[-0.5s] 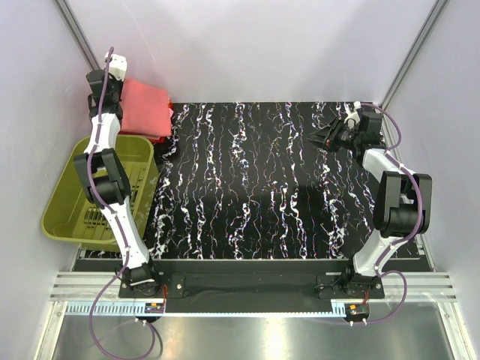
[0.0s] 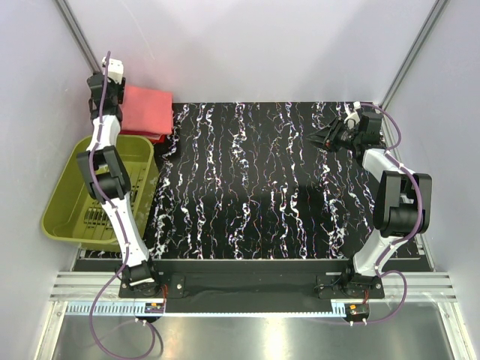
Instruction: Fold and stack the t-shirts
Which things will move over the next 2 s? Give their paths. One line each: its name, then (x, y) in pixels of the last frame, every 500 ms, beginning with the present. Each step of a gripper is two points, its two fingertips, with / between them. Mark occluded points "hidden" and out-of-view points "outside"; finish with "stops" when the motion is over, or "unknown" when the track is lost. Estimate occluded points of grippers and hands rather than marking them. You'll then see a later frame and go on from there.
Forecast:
robot's left gripper: (100, 87)/(114, 90) (111, 79)/(134, 82) (180, 94)/(204, 96) (220, 172)/(238, 181) (208, 164)/(227, 176)
robot's right gripper: (307, 138)/(309, 140) (306, 140)/(309, 143) (308, 133)/(320, 145) (318, 149)/(333, 158) (320, 153)/(335, 162)

